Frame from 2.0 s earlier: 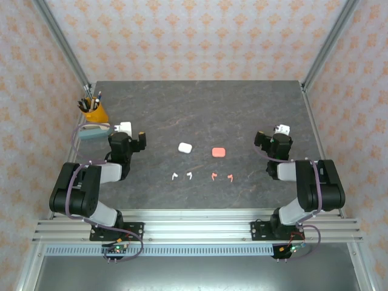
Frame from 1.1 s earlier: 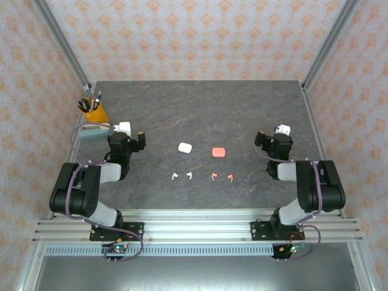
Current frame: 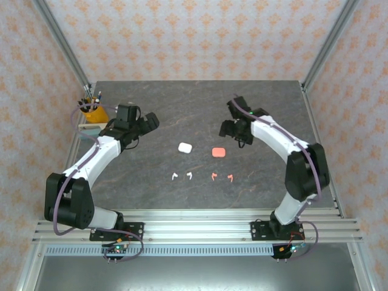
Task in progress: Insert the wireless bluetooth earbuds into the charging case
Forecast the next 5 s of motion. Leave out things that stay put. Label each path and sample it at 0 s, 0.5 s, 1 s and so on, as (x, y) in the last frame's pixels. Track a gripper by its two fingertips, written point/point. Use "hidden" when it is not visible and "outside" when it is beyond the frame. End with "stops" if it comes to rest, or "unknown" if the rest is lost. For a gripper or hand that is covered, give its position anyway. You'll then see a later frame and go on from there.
coral pink charging case: (219, 152) (219, 152) (219, 152) (219, 153) (219, 152) (221, 147) (222, 132) (221, 130) (192, 115) hidden (184, 112)
robot's left gripper: (135, 130)/(153, 120) (150, 136)/(167, 125) (154, 139)/(172, 129) (158, 140)/(175, 131) (160, 141)/(178, 132) (176, 142)/(193, 134) (198, 145)/(212, 141) (213, 136)/(223, 132) (216, 131)/(224, 128) (198, 124)/(212, 118) (178, 102)/(196, 97)
robot's right gripper: (226, 134)/(243, 139) (212, 151)/(230, 152) (211, 153)/(228, 153) (211, 152)/(226, 153) (214, 151)/(226, 153) (218, 144)/(228, 149) (221, 127)/(228, 136) (218, 125)/(224, 134) (217, 125)/(223, 133) (226, 120)/(233, 133) (224, 117)/(236, 129)

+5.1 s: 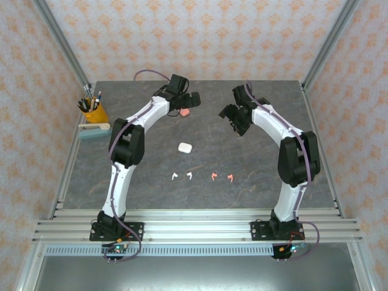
coral pink charging case: (184, 112) (183, 111) (192, 114) (209, 120) (232, 128) (232, 128) (232, 128) hidden (229, 129) stops
robot's left gripper: (177, 104)/(195, 100) (177, 104)/(194, 100) (181, 108)/(198, 103) (216, 129)/(234, 129) (186, 107)/(203, 100) (179, 104)/(198, 97) (176, 110)/(194, 103) stops
robot's right gripper: (223, 118)/(236, 130) (225, 121)/(238, 132) (226, 118)/(239, 130) (234, 119)/(247, 130) (245, 118)/(259, 130) (233, 113)/(244, 125) (227, 119)/(240, 126) (220, 131)/(233, 136) (222, 126)/(235, 133) (225, 119)/(236, 130) (225, 123)/(235, 133)

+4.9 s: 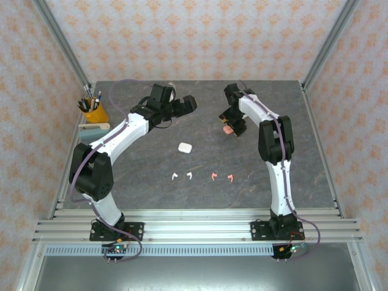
coral pink charging case: (229, 129) (229, 129) (230, 130) (240, 137) hidden hidden (269, 138) (269, 138) (268, 136) (254, 132) (237, 127)
robot's left gripper: (175, 111)/(193, 104) (175, 111)/(193, 104) (175, 111)/(193, 104) (174, 111)/(192, 104) (168, 109)/(186, 102) (162, 108)/(180, 100) (164, 111)/(182, 104) (167, 114)/(185, 106) (168, 113)/(186, 105) (172, 114)/(190, 108) (173, 115)/(192, 109)
robot's right gripper: (225, 123)/(235, 133) (226, 125)/(234, 133) (229, 129)/(235, 133) (239, 135)/(246, 137) (251, 132)/(256, 131) (247, 133)/(254, 133) (264, 131)/(277, 140) (267, 131)/(277, 143) (265, 128)/(275, 140) (239, 118)/(250, 128) (220, 113)/(233, 121)

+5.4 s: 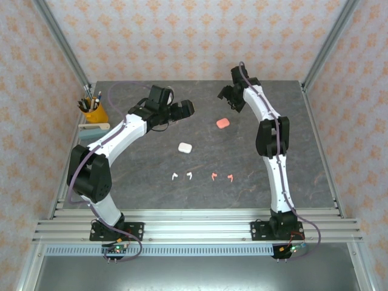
coral pink charging case: (223, 123) (220, 125) (217, 126) (215, 127) (215, 127) (214, 128) (210, 135) (209, 138) (209, 138) (210, 138) (216, 139)
robot's left gripper: (172, 116)/(191, 109) (172, 115)/(191, 109) (172, 115)/(191, 109) (171, 114)/(190, 108) (169, 113)/(188, 107) (169, 113)/(188, 107) (169, 113)/(188, 107) (168, 111)/(187, 105) (160, 107)/(179, 100) stops
robot's right gripper: (221, 99)/(233, 108) (217, 109)/(228, 117) (209, 127)/(222, 135) (211, 111)/(225, 120) (205, 109)/(219, 115) (201, 113)/(213, 118) (194, 122)/(207, 127) (190, 115)/(204, 120) (184, 128)/(198, 132) (188, 137)/(202, 141) (194, 140)/(208, 144)

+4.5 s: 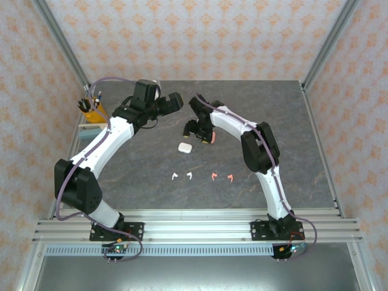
coral pink charging case: (210, 138) (216, 139) (227, 140) (230, 140) (229, 141) (228, 143) (227, 144) stops
robot's right gripper: (188, 137)/(202, 141) (193, 140)/(208, 144) (207, 139)/(221, 144) (223, 125)/(237, 132) (226, 129)/(239, 135) (211, 131)/(225, 136) (210, 128)/(225, 132) (216, 134)/(233, 132) (220, 143)/(236, 141) (219, 145)/(233, 144) (221, 145)/(232, 147)

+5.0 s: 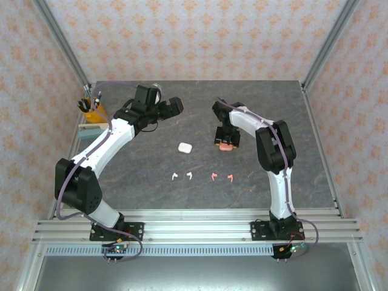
coral pink charging case: (226, 146) (226, 146) (226, 146) (226, 147) (224, 146) (224, 145) (224, 145) (224, 143) (223, 140) (223, 136) (223, 131)
robot's left gripper: (160, 113)/(179, 106) (161, 113)/(180, 106) (161, 113)/(180, 106) (161, 113)/(180, 106) (161, 113)/(180, 106) (163, 117)/(181, 110) (163, 117)/(181, 110) (163, 117)/(182, 110) (175, 124)/(192, 117) (190, 132)/(205, 125) (199, 135)/(212, 130)
robot's right gripper: (221, 145)/(232, 147) (220, 145)/(233, 147) (219, 145)/(232, 147) (220, 145)/(232, 147) (219, 143)/(230, 146) (218, 142)/(231, 146) (218, 144)/(232, 147) (219, 144)/(230, 147) (217, 140)/(228, 145) (219, 133)/(228, 141) (220, 126)/(227, 136)

